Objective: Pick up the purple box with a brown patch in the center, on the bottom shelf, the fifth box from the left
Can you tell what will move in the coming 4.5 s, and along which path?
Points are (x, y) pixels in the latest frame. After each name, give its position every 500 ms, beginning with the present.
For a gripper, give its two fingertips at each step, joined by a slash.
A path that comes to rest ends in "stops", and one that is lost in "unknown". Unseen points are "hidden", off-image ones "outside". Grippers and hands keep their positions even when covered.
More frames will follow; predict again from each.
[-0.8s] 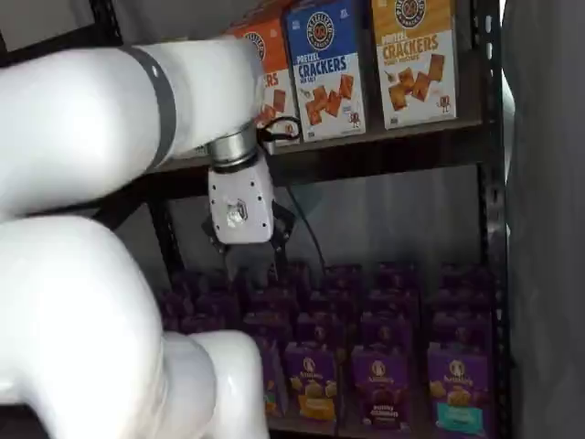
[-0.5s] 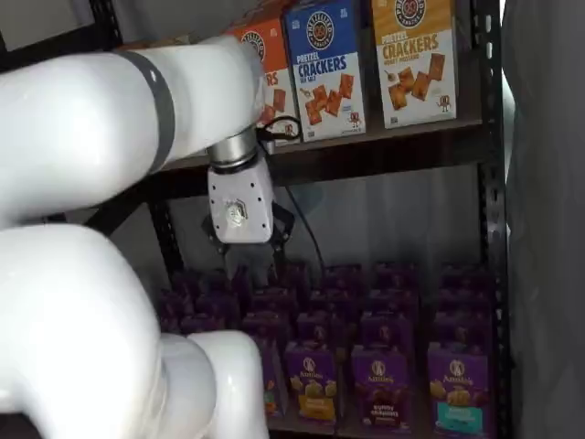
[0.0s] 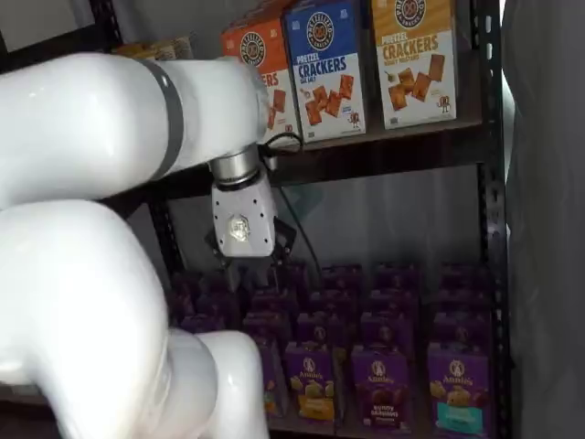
gripper: (238, 284)/(281, 284) (244, 304)/(286, 308) (258, 315)/(299, 317) (268, 328)/(307, 331) (275, 348)/(314, 352) (282, 363)/(320, 363) (283, 371)/(321, 372) (288, 379)/(325, 379) (293, 377)/(330, 376) (303, 371)/(340, 370)

